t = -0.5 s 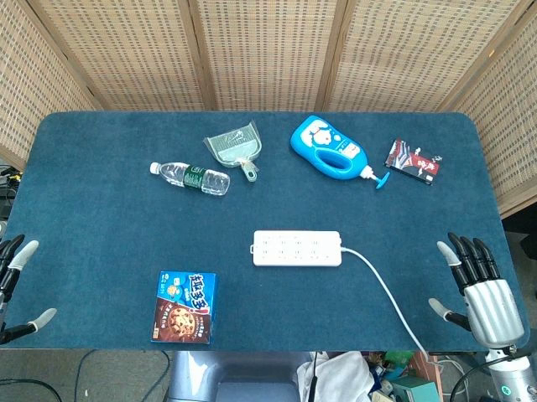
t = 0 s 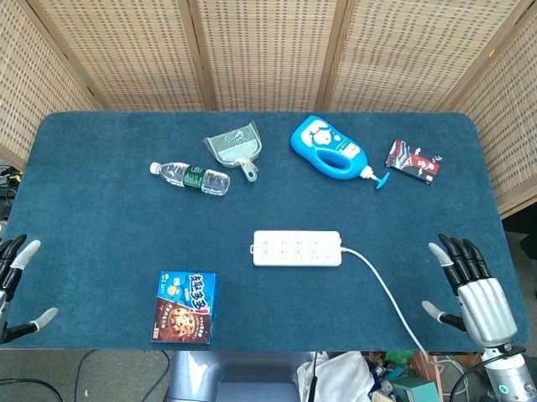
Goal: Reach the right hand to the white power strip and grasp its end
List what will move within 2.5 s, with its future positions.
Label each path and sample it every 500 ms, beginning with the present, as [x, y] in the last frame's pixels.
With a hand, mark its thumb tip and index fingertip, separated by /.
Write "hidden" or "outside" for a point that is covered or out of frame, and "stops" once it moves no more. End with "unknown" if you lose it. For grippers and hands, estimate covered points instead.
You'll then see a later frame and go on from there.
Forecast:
left robot hand: [56, 310]/[39, 242] [62, 299]/[48, 233] [66, 294]/[53, 227] stops
right robot hand: [424, 303]/[430, 245] [384, 264]/[365, 230] [350, 258]/[332, 243] [341, 257]/[325, 244] stops

